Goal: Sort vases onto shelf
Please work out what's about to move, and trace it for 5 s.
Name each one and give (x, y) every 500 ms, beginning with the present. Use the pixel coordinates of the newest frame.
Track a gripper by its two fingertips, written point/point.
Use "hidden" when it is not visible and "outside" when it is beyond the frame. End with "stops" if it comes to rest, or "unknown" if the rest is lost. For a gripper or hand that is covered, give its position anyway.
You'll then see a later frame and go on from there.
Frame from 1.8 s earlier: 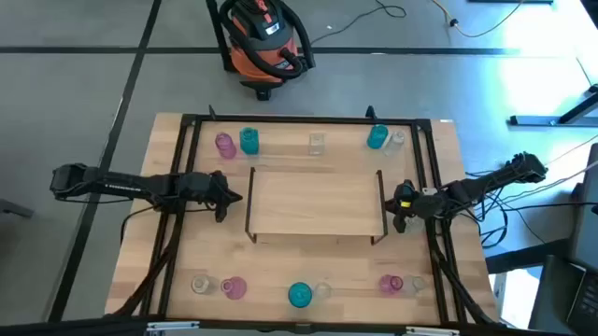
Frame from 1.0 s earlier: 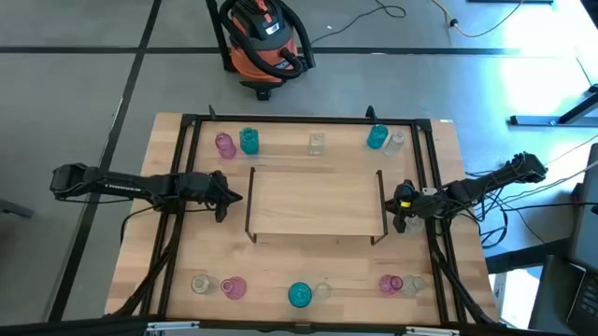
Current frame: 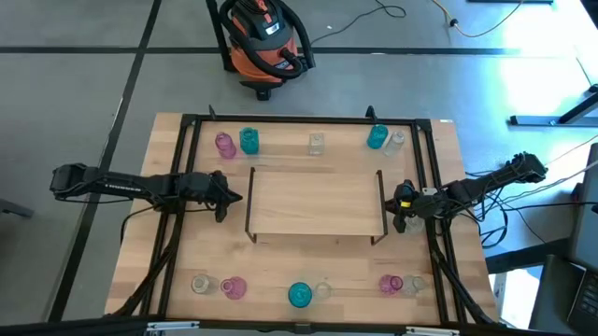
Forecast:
robot's left gripper: (243, 199)/(243, 199) (243, 199)/(243, 199) (243, 199)/(243, 199) (243, 199)/(243, 199) (243, 199)/(243, 199) (243, 200)/(243, 200) (250, 178)/(250, 178) (243, 151)/(243, 151) (220, 119)/(220, 119) (233, 121)/(233, 121) (231, 115)/(231, 115)
robot's right gripper: (380, 206)/(380, 206) (379, 205)/(379, 205) (374, 208)/(374, 208) (376, 191)/(376, 191) (399, 161)/(399, 161) (418, 134)/(419, 134) (419, 126)/(419, 126) (423, 118)/(423, 118) (412, 99)/(417, 97) (422, 65)/(437, 60) (407, 101)/(417, 99)

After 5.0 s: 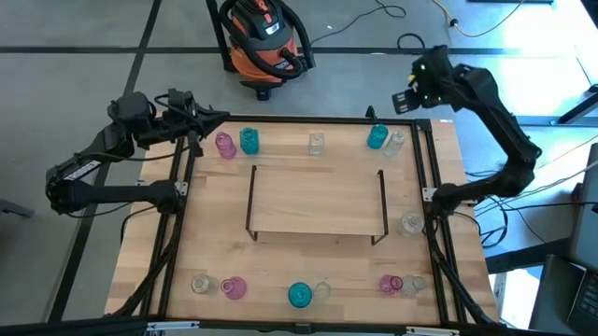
slim clear glass bottle vase: (394, 143) (394, 143) (394, 143) (394, 143) (394, 143) (394, 143) (395, 144) (399, 143) (375, 150) (355, 159) (356, 179)
robot's right gripper: (407, 101)/(417, 99) (405, 124)/(413, 122) (399, 133)/(407, 131) (394, 137)/(408, 135) (394, 135)/(405, 134) (396, 136)/(403, 135) (399, 143)/(405, 142) (401, 134)/(408, 131) (388, 128)/(394, 125) (358, 148)/(364, 143) (367, 162)/(370, 159)

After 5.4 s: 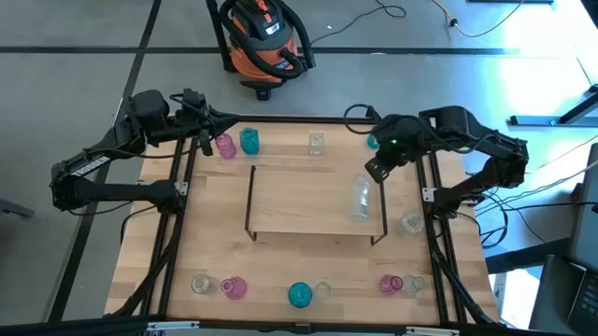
slim clear glass bottle vase: (361, 199) (372, 201) (372, 201) (372, 201) (371, 201) (367, 201) (361, 199) (360, 191) (361, 182) (364, 175) (367, 179)
robot's left gripper: (242, 118)/(242, 118) (243, 120)/(243, 120) (252, 131)/(252, 131) (254, 132)/(254, 132) (254, 136)/(254, 136) (254, 139)/(254, 139) (254, 141)/(254, 141) (254, 140)/(254, 140) (257, 143)/(257, 143) (262, 147)/(262, 147) (263, 143)/(263, 143)
robot's right gripper: (374, 162)/(376, 161) (369, 176)/(379, 169) (361, 192)/(379, 185) (354, 190)/(374, 186) (357, 191)/(377, 187) (350, 195)/(369, 192) (350, 191)/(361, 188) (343, 170)/(355, 165) (352, 175)/(363, 172) (355, 166)/(367, 163) (355, 169)/(372, 164)

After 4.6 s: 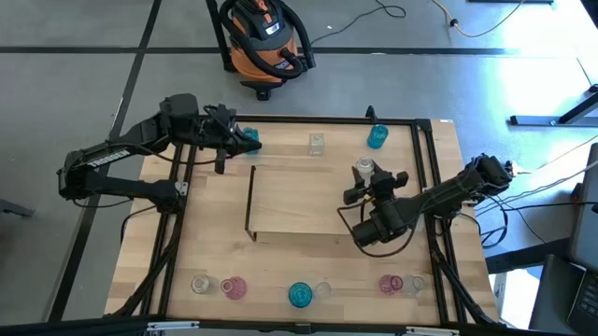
robot's right gripper: (356, 166)/(368, 163) (355, 169)/(372, 165) (356, 165)/(372, 160) (354, 143)/(373, 136) (379, 150)/(393, 148) (412, 200)/(414, 199) (420, 216)/(424, 216) (428, 224)/(436, 225) (416, 219)/(424, 221) (414, 223)/(415, 223) (426, 219)/(427, 219)

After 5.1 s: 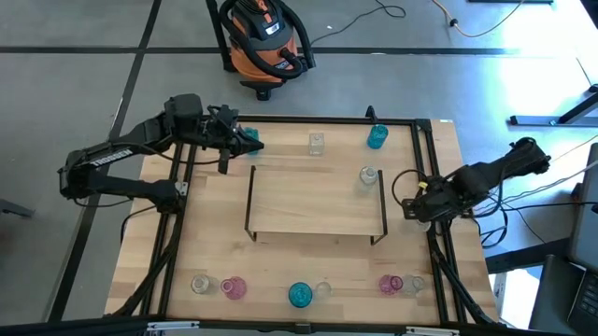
wide clear glass vase: (421, 221) (408, 225) (393, 228) (369, 225) (358, 222) (361, 223) (362, 220) stops
robot's left gripper: (265, 147)/(265, 147) (269, 151)/(269, 151) (270, 150)/(270, 150) (270, 149)/(270, 149) (270, 150)/(270, 150) (270, 150)/(270, 150) (270, 150)/(270, 150) (270, 150)/(270, 150) (269, 152)/(269, 152) (279, 175)/(279, 175) (315, 206)/(315, 206)
robot's right gripper: (424, 219)/(424, 219) (422, 228)/(423, 228) (400, 223)/(401, 223) (368, 217)/(369, 217) (370, 216)/(370, 215) (371, 215)/(373, 214) (369, 213)/(375, 211) (365, 210)/(370, 208) (365, 211)/(366, 211) (374, 246)/(374, 246) (366, 242)/(366, 242)

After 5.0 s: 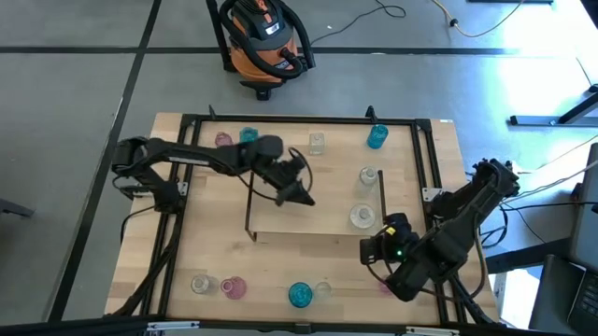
wide clear glass vase: (362, 217) (362, 213) (362, 208) (364, 204) (366, 199) stops
robot's left gripper: (315, 206)/(315, 206) (329, 209)/(329, 209) (331, 207)/(331, 207) (330, 205)/(330, 205) (329, 205)/(329, 205) (329, 203)/(329, 203) (329, 203)/(329, 203) (330, 201)/(330, 201) stops
robot's right gripper: (366, 242)/(366, 242) (363, 236)/(363, 236) (358, 221)/(358, 221) (359, 212)/(359, 212) (361, 210)/(361, 210) (363, 210)/(363, 210) (413, 264)/(413, 264) (425, 275)/(430, 273) (421, 281)/(429, 278) (421, 285)/(423, 284) (435, 275)/(435, 275)

